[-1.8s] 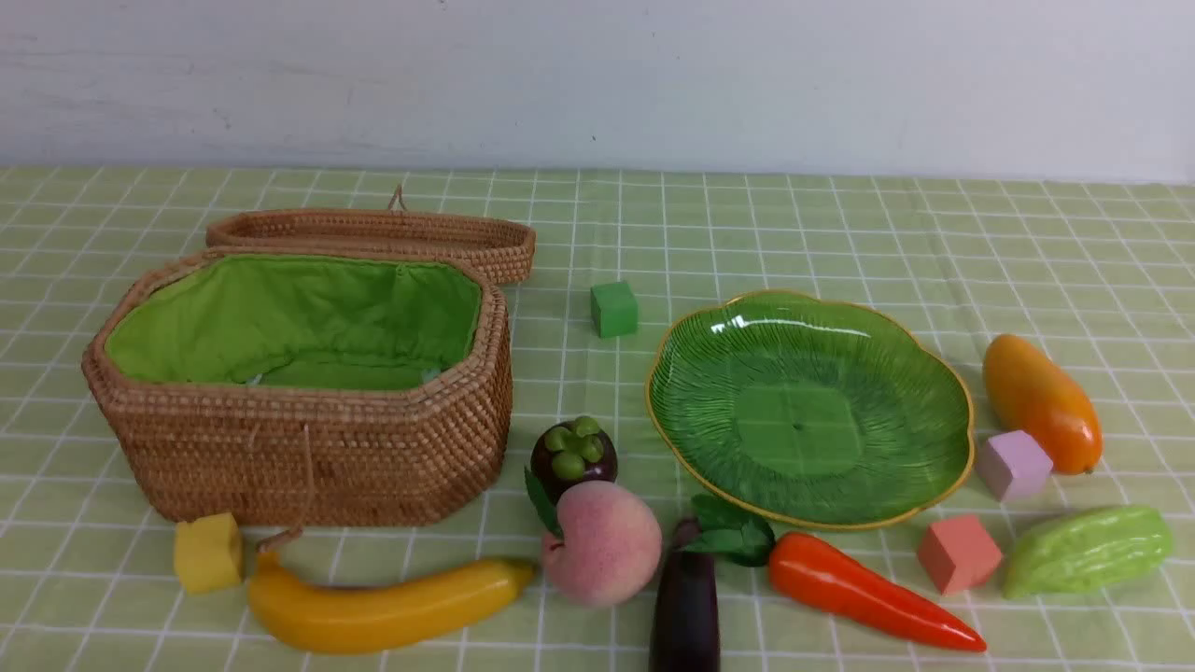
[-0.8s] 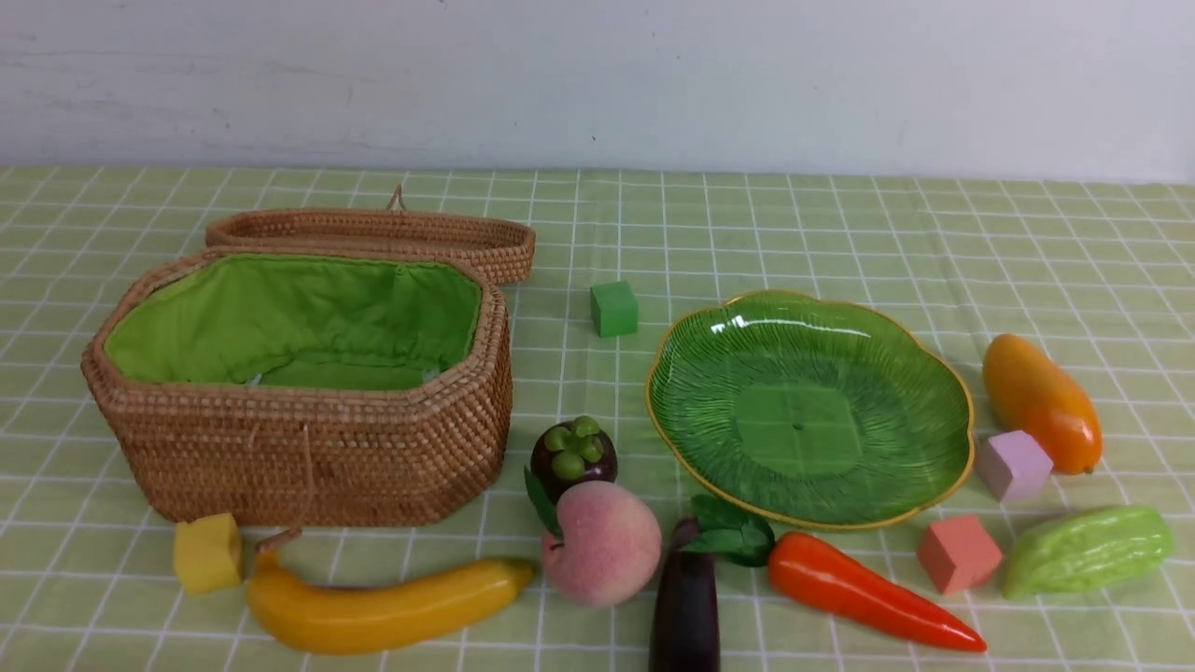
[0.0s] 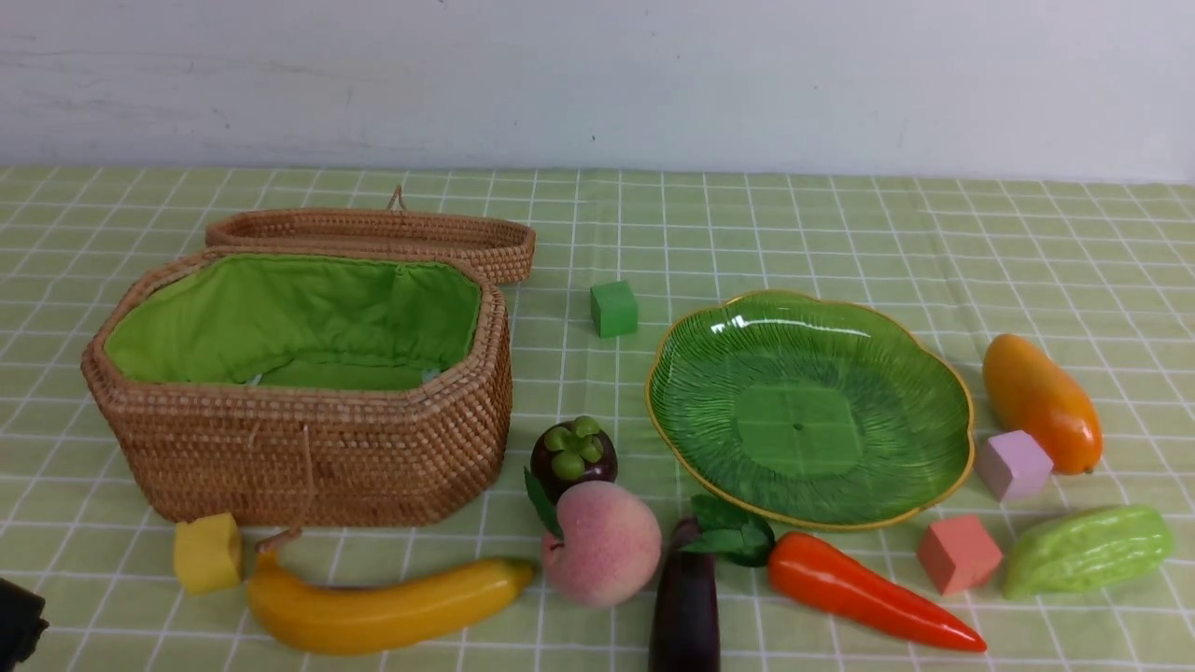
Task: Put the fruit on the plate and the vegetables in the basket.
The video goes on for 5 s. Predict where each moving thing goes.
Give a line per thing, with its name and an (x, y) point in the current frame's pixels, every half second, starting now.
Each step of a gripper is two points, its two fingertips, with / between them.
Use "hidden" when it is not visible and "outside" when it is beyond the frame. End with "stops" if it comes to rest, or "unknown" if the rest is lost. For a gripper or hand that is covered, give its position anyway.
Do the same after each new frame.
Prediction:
yellow banana: (383, 609) (383, 609) (383, 609) (383, 609) (383, 609) (381, 607) (373, 607) (347, 625) (545, 467) (666, 399) (775, 363)
robot's left gripper: (16, 627)/(27, 606) (12, 576)/(12, 575) (209, 572)/(209, 572) outside (370, 566)/(399, 664) (381, 590)/(394, 669) (377, 585)/(382, 639) (338, 622)/outside (502, 485)/(537, 535) (791, 319)/(831, 351) (779, 331)/(816, 356)

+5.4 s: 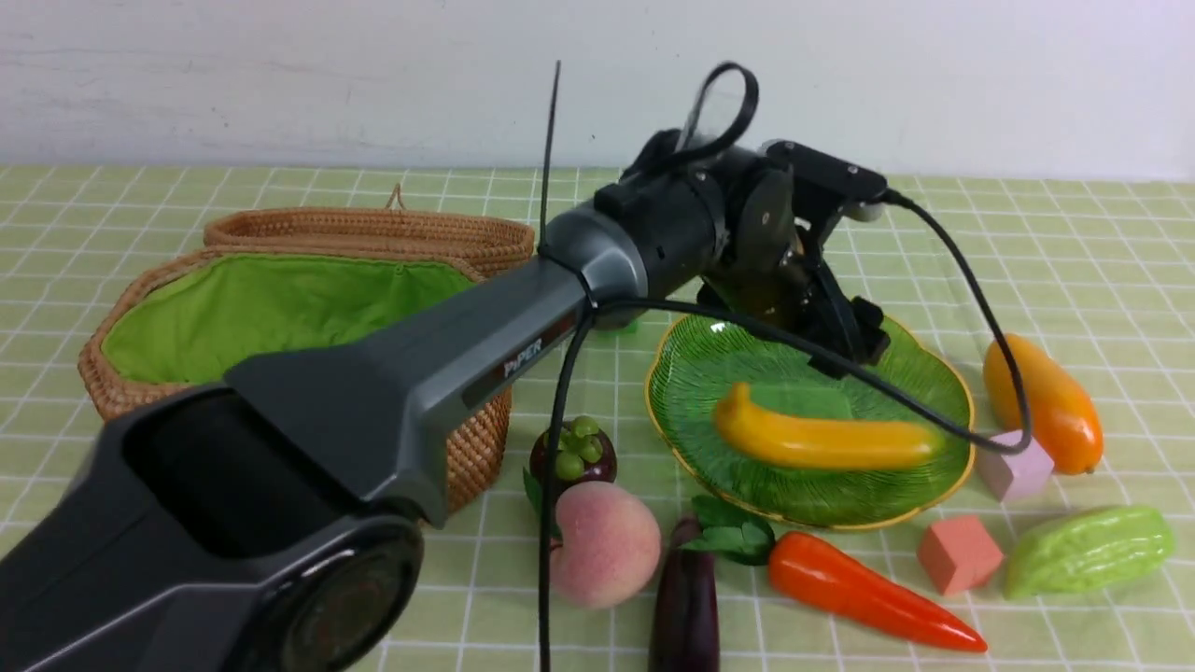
pink peach: (601, 543) hidden hidden hidden (599, 541) (584, 535) (579, 534) (626, 497) (674, 459) (711, 429) hidden
robot's left gripper: (780, 320)/(859, 363) (768, 223)/(768, 223) outside (553, 481)/(581, 505) (603, 447)/(656, 539) (592, 471)/(633, 561) (566, 489)/(602, 571) (562, 489)/(597, 572) (571, 488)/(613, 569) (761, 322)/(816, 400) (787, 328)/(813, 355)

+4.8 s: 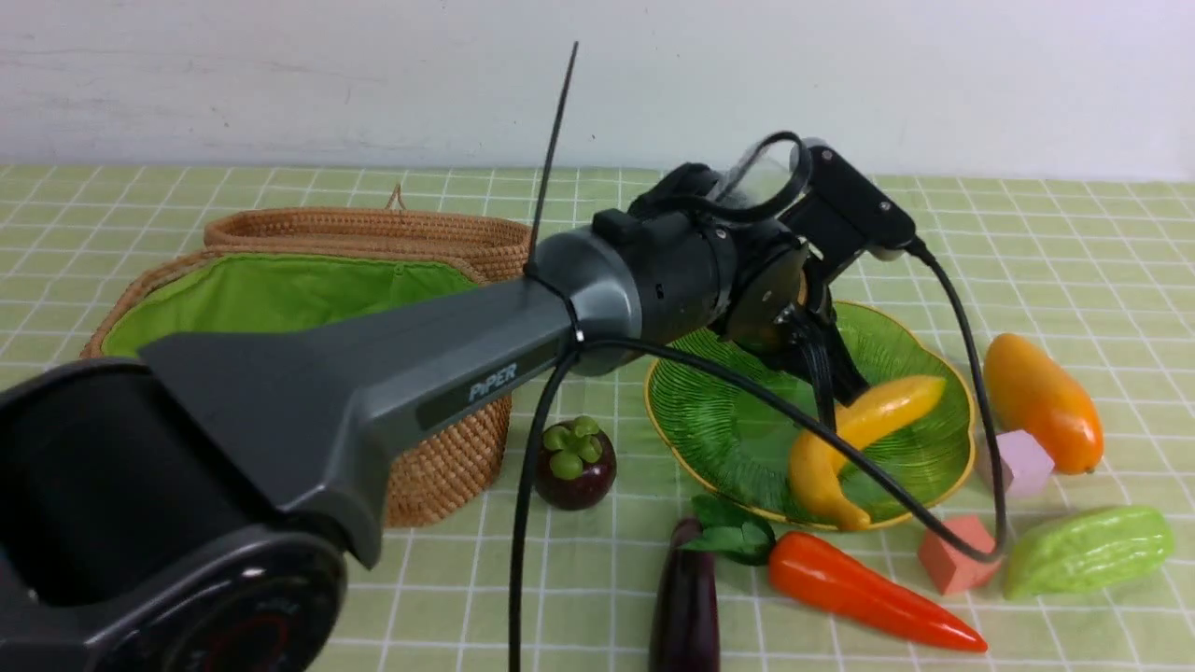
yellow banana: (851, 435) (831, 429) stops
pink peach: hidden (836, 325) (794, 330) (795, 330) (796, 330) (797, 330) (797, 330) (797, 332) (795, 335) (794, 330) hidden
dark purple mangosteen: (573, 463) (573, 463) (573, 463) (573, 464) (573, 466) (579, 452) (631, 389) (741, 374) (710, 401) hidden hidden
robot's left gripper: (805, 332)/(812, 340) (774, 292)/(828, 338) (685, 358)/(685, 358) (586, 409)/(630, 466) (571, 412)/(624, 491) (563, 434)/(608, 500) (625, 309)/(688, 372) (728, 340)/(795, 390) (685, 276)/(775, 320) (702, 595)/(708, 599) (650, 584)/(747, 649)

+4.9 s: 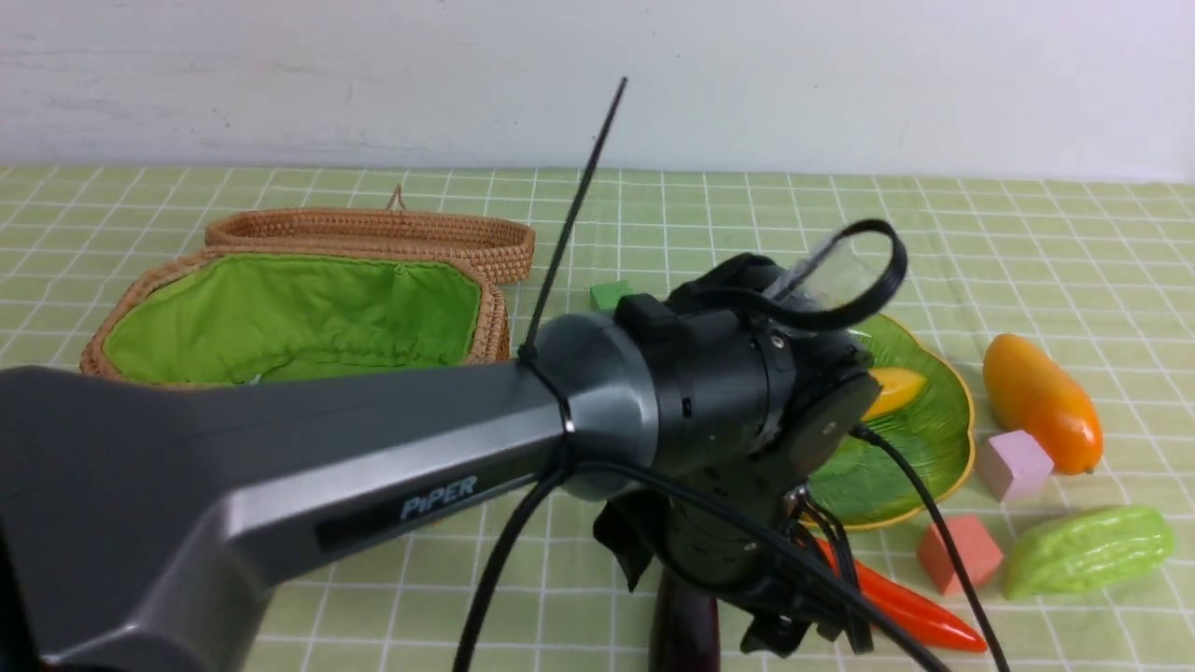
purple eggplant: (685, 607) (641, 555) (596, 504) (511, 431) (316, 309) (328, 341) (340, 374) stops
orange carrot with green leaves: (851, 582) (867, 604) (883, 626) (896, 645) stops
robot's left gripper: (649, 568)/(746, 630) (636, 640)/outside (625, 577)/(698, 617) (439, 379)/(496, 446) (246, 296)/(265, 356) (248, 290)/(267, 346) (210, 251)/(272, 321) (340, 514)/(340, 514) (321, 578)/(321, 579) (318, 584)/(318, 585) (316, 589)/(316, 589)
robot's right gripper: outside outside outside outside (1137, 471)/(1138, 466) (1117, 469)/(1117, 464) (1117, 475)/(1118, 470) (1160, 486)/(1164, 485) (1020, 622)/(1026, 616) outside/(934, 597) outside/(892, 630)

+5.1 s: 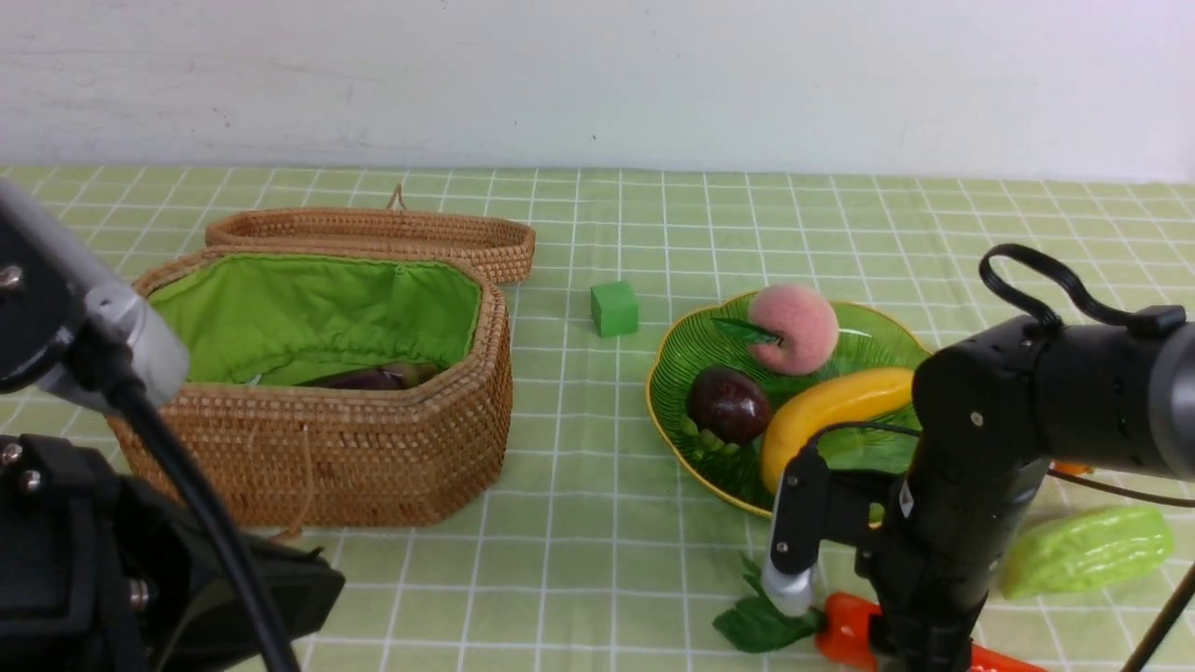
orange carrot with green leaves: (893, 642) (844, 597) (388, 235) (317, 230) hidden hidden hidden hidden hidden hidden hidden
orange mango: (1042, 403) (1042, 403) (1042, 403) hidden hidden (1042, 403) (1042, 403) (1042, 403) (1048, 408) (1033, 415) (977, 420)
robot's left gripper: (315, 590)/(315, 590) (240, 519)/(240, 519) (95, 443)/(96, 443) (3, 424)/(4, 425) (16, 427)/(17, 427) (363, 590)/(364, 592) (440, 545)/(442, 548) (434, 556)/(436, 560) stops
robot's right gripper: outside/(891, 633) (832, 654)/(848, 600) (395, 289)/(423, 229) (326, 287)/(354, 228) (366, 274)/(417, 195) (773, 171)/(774, 171) (1144, 407)/(1151, 406) (1062, 413)/(1143, 413) (1001, 375)/(1085, 376) (996, 427)/(1065, 425) (996, 286)/(1070, 295)

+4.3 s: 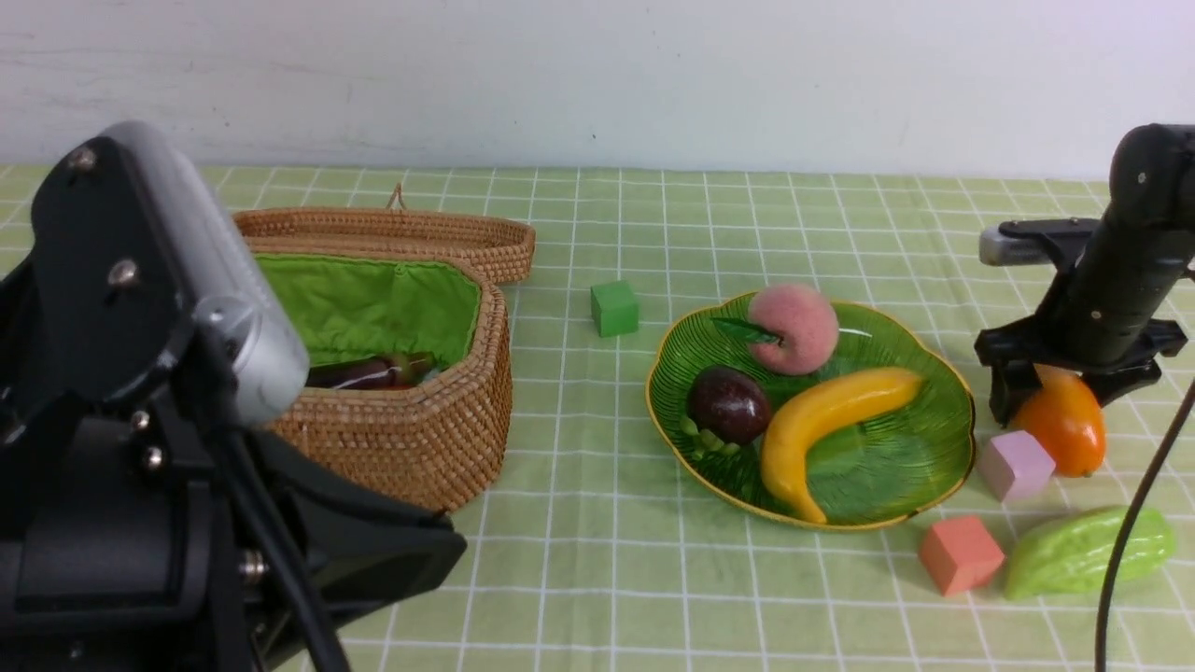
yellow banana: (823, 424) (822, 424) (821, 425) (805, 424) stops
orange mango: (1055, 413) (999, 418) (943, 423) (883, 431) (863, 422) stops
light green gourd: (1087, 551) (1087, 551) (1087, 551) (1087, 551) (1087, 551) (1087, 551) (1100, 561) (1146, 526) (1120, 473) (784, 394) (448, 315)
robot's left gripper: (435, 553)/(437, 558) (433, 556)/(435, 560) (432, 556)/(434, 561) (430, 559)/(433, 566) (417, 567)/(420, 575) (406, 572)/(410, 580) (408, 589)/(412, 597) (408, 590)/(411, 598) (403, 586)/(406, 594) outside outside
robot's right gripper: (997, 411)/(1076, 410) (1010, 377)/(1081, 375) (846, 356)/(917, 364) (847, 384)/(943, 390) (1032, 354)/(1093, 355) (1102, 480)/outside (1050, 549)/(1142, 589) (1059, 579)/(1138, 604) (1167, 506)/outside (569, 271)/(646, 245) (308, 322)/(368, 278)

